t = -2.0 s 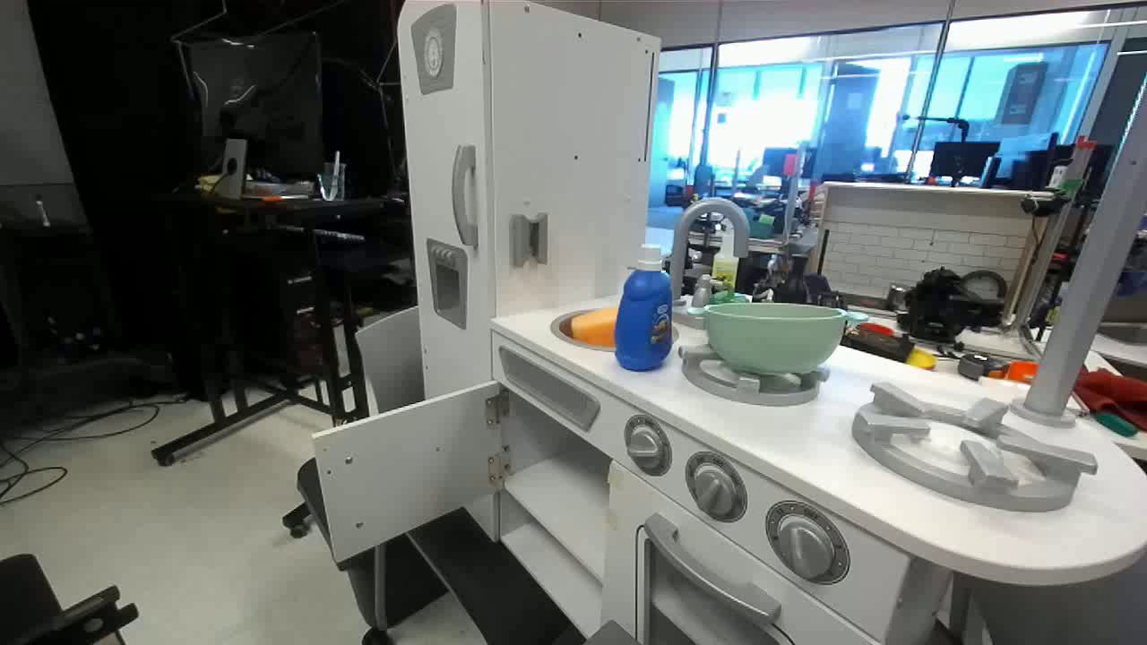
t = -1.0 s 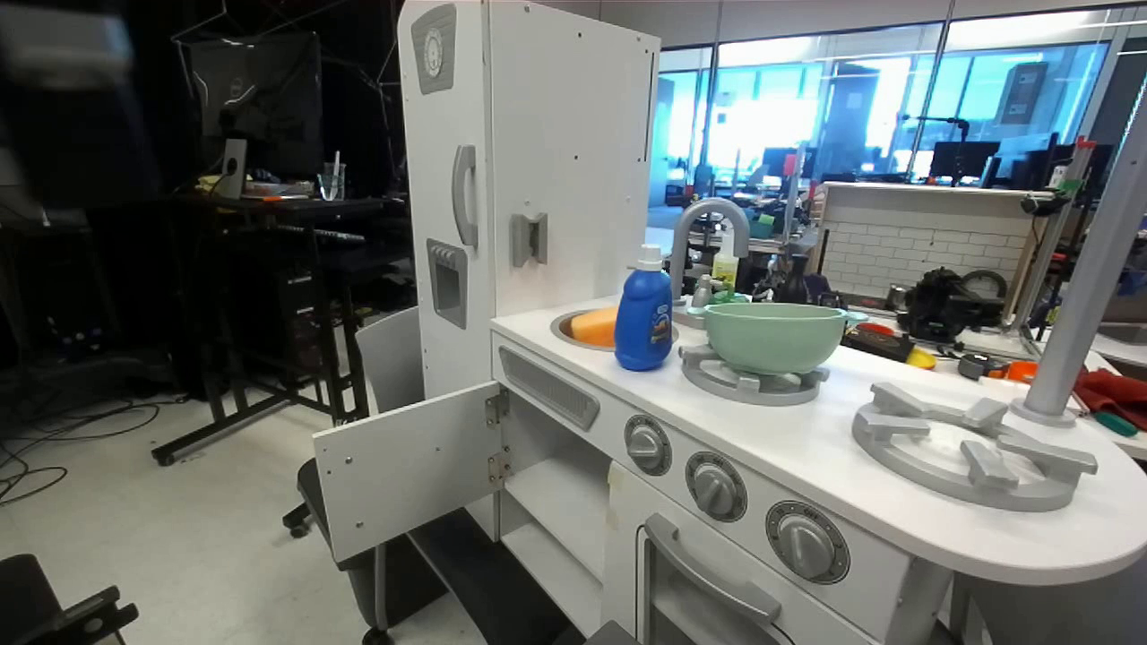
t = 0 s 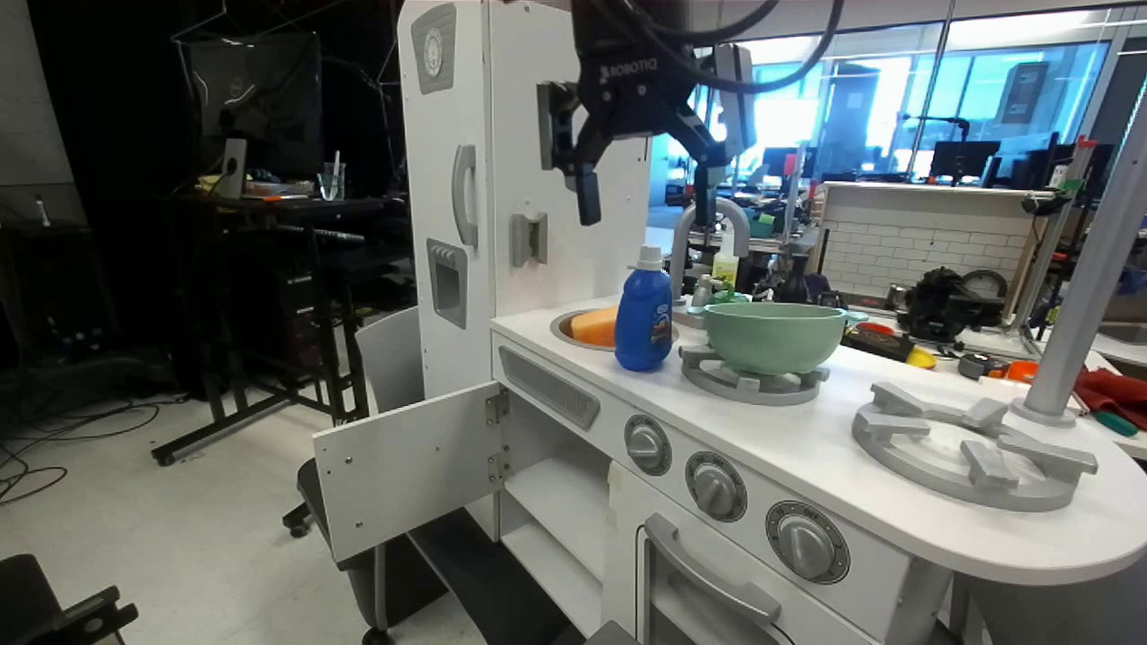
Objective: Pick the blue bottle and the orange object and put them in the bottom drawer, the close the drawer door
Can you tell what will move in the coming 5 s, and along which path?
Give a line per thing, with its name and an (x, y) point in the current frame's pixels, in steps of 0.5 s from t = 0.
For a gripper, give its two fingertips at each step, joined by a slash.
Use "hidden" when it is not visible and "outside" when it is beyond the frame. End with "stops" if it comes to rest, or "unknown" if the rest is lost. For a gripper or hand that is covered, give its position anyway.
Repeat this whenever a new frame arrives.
blue detergent bottle: (643, 315) (644, 315) (649, 315) (648, 315) (646, 315) (645, 315) (645, 315) (645, 315) (647, 314) (648, 314) (585, 296)
gripper: (703, 225)/(597, 226) (754, 258)/(664, 258) (746, 207)/(647, 207) (733, 231)/(631, 222) (706, 274)/(613, 266) (712, 263)/(621, 258) (676, 285)/(594, 280) (677, 289)/(594, 286) (667, 302)/(605, 300) (665, 307)/(624, 306) (619, 287)/(576, 283)

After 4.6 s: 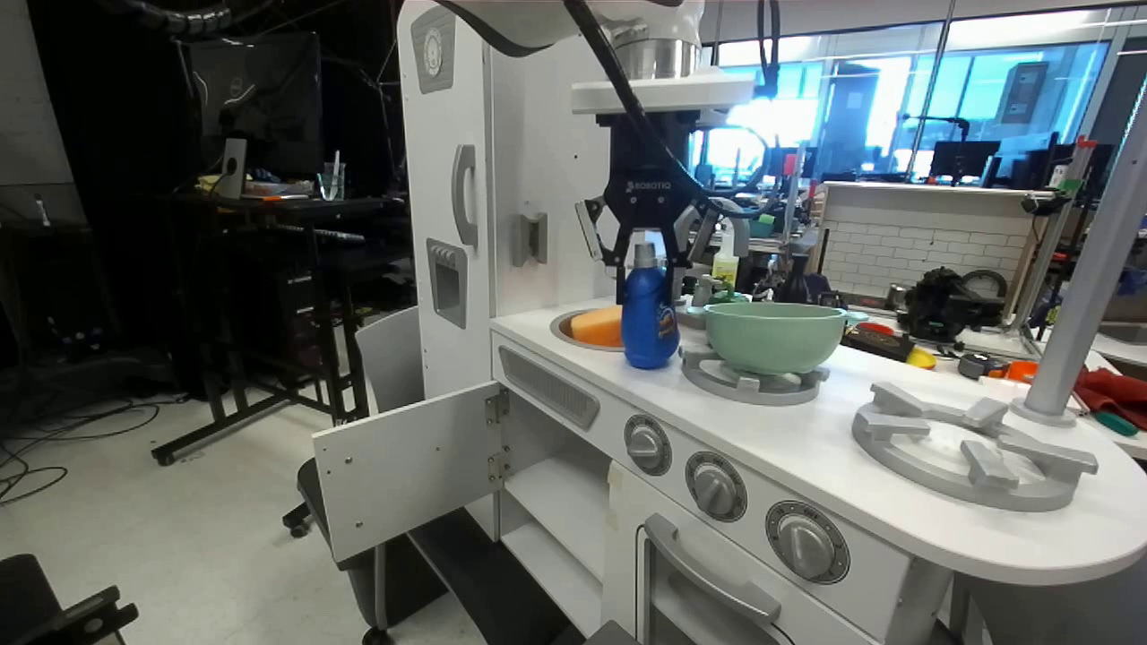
blue detergent bottle: (649, 314) (569, 292) (489, 270) (444, 269) (422, 281) (388, 301) (326, 375) (290, 490) (379, 500) (469, 471) (491, 489)
gripper: (665, 307)/(623, 306) (597, 274)/(553, 268) (495, 251)/(450, 239) (476, 255)/(426, 242) (465, 264)/(411, 253) (421, 277)/(359, 271) (345, 350)/(275, 355) (264, 513)/(202, 521) (384, 504)/(337, 514) (469, 470)/(433, 480) (484, 496)/(453, 505)

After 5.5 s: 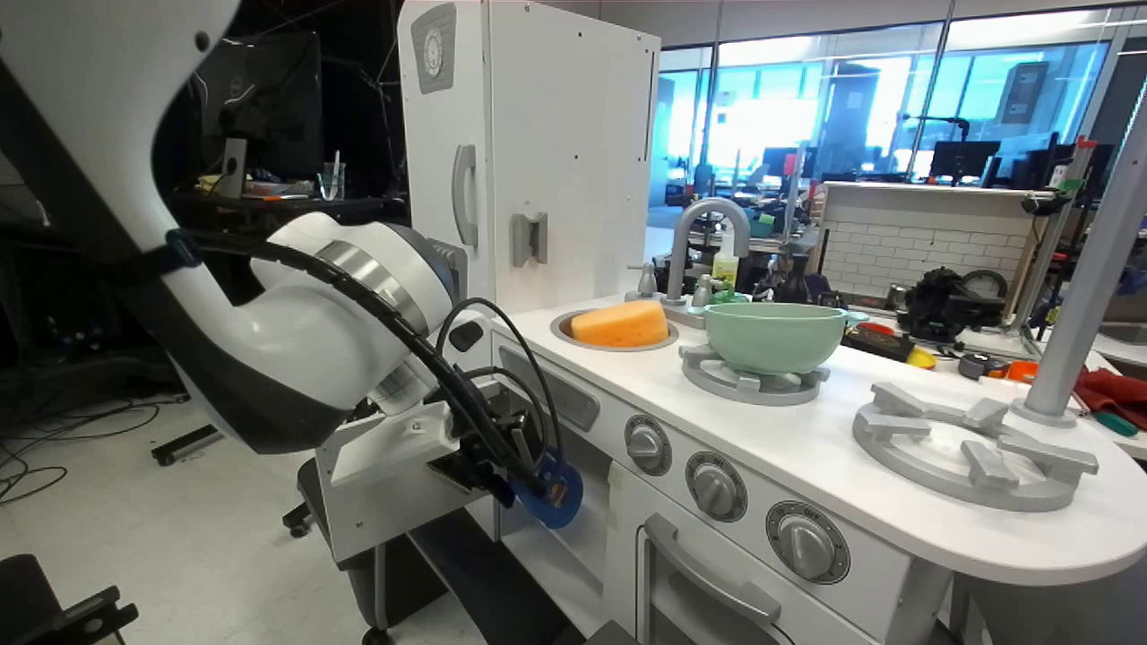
gripper: (538, 490)/(510, 499) (567, 473)/(541, 483) (578, 479)/(553, 489) (553, 486)/(498, 510) (505, 423)/(429, 450) (576, 262)/(497, 278) (649, 216)/(568, 225) (658, 279)/(586, 276) (648, 317)/(586, 305) (648, 332)/(588, 319) (646, 341)/(587, 327)

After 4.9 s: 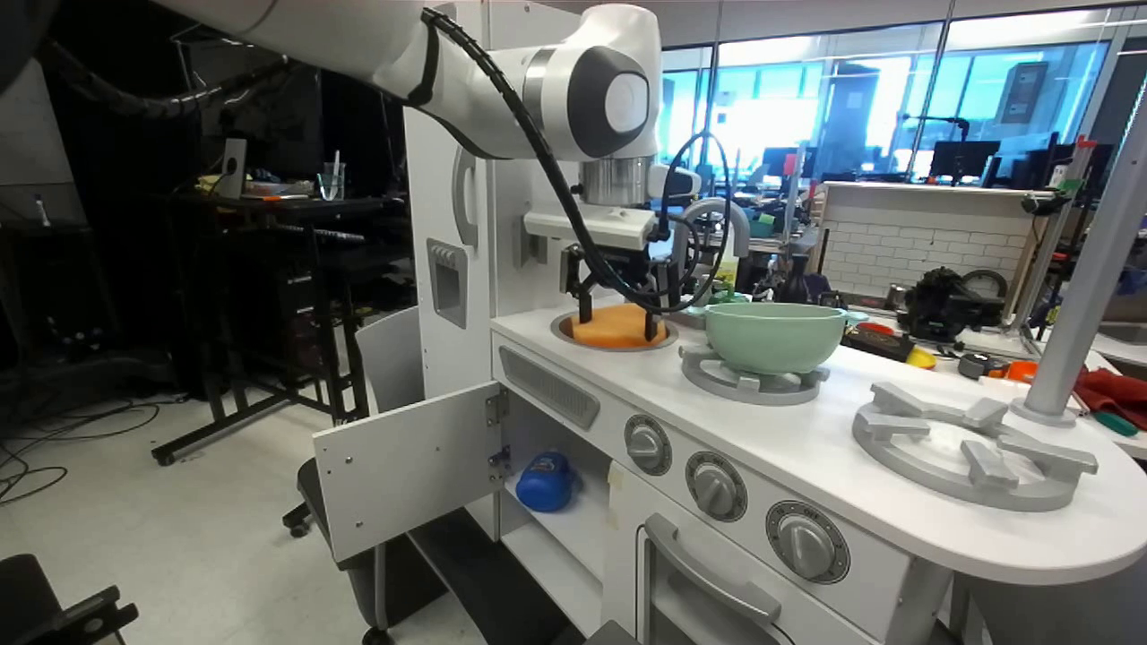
orange sponge: (620, 328) (618, 330) (619, 330) (620, 330) (627, 301) (631, 271) (576, 249) (522, 228) (502, 201) (533, 168) (565, 134)
gripper: (646, 340)/(587, 327) (646, 344)/(587, 332) (643, 348)/(591, 339) (629, 352)/(607, 348) (626, 343)/(621, 343) (643, 269)/(637, 269) (587, 215)/(580, 215) (518, 226)/(511, 225) (506, 221)/(499, 220) (530, 202)/(522, 201) (580, 150)/(572, 148)

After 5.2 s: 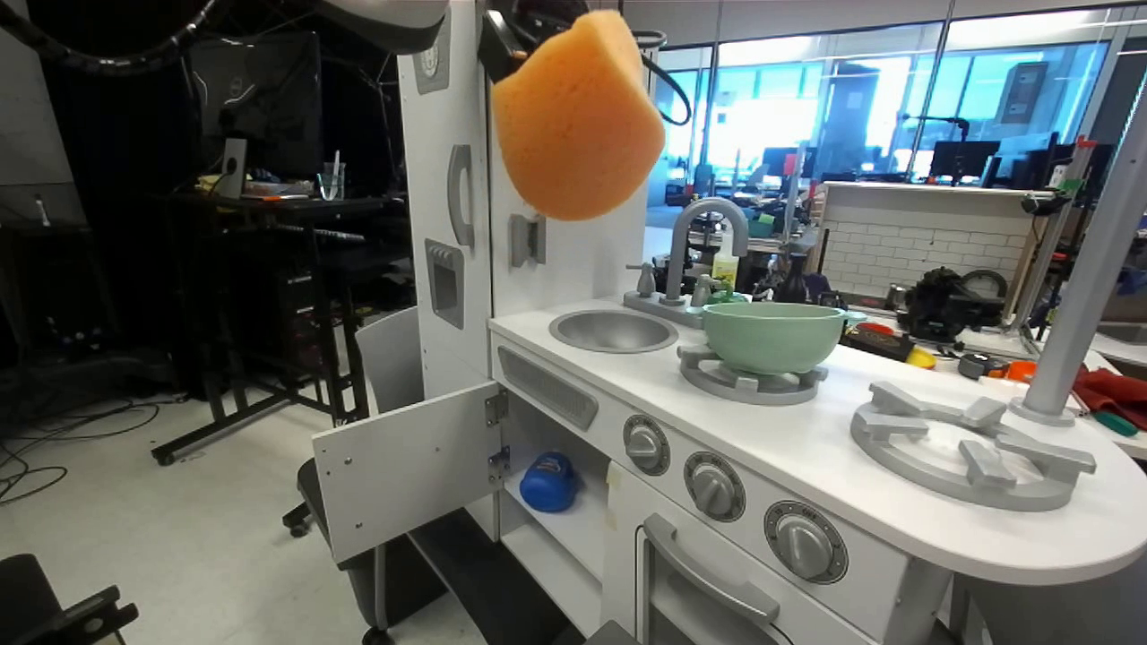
orange sponge: (577, 120) (636, 62) (695, 4) (659, 0) (694, 39) (532, 331) (285, 450) (380, 481) (475, 513) (542, 511) (551, 487)
gripper: (603, 116)/(594, 114) outside outside outside outside (572, 314)/(556, 312) (346, 436)/(329, 439) (194, 557)/(177, 564) (454, 569)/(445, 575) (552, 497)/(547, 500) (549, 477)/(545, 479)

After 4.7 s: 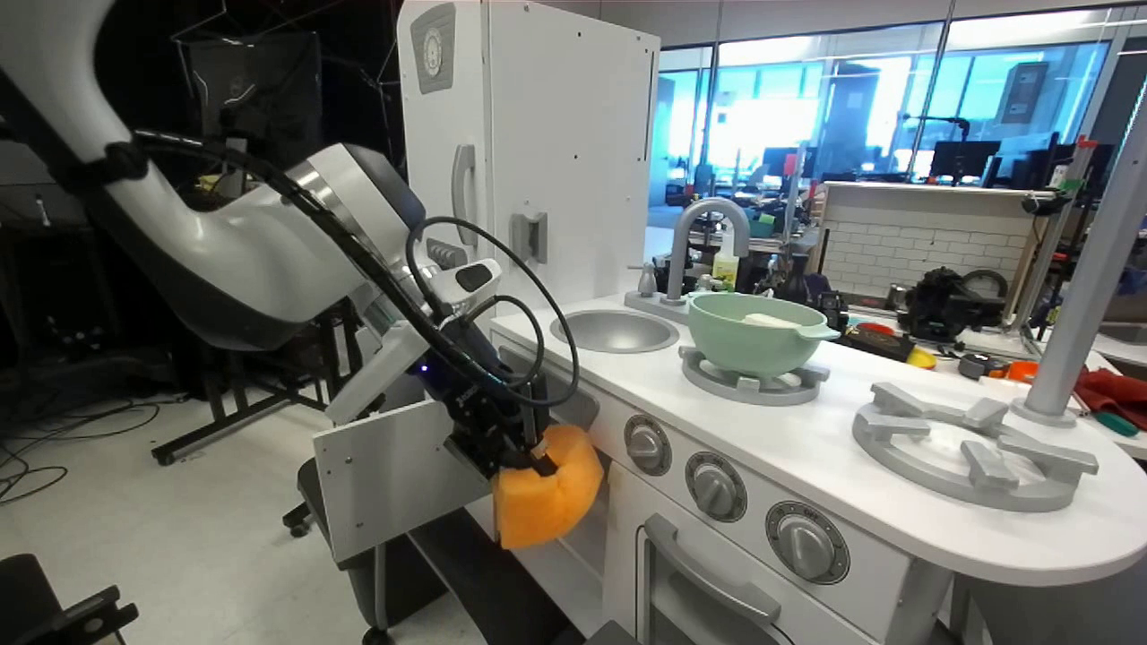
orange sponge: (547, 487) (554, 488) (584, 498) (590, 511) (591, 514) (590, 508) (602, 487) stops
gripper: (551, 477)/(547, 479) (556, 480)/(552, 482) (595, 482)/(591, 484) (604, 486)/(578, 499) (602, 480)/(558, 499) (580, 465)/(535, 480) (541, 432)/(492, 447) (489, 364)/(422, 387) (415, 304)/(345, 320) (374, 388)/(308, 395) (435, 459)/(374, 459)

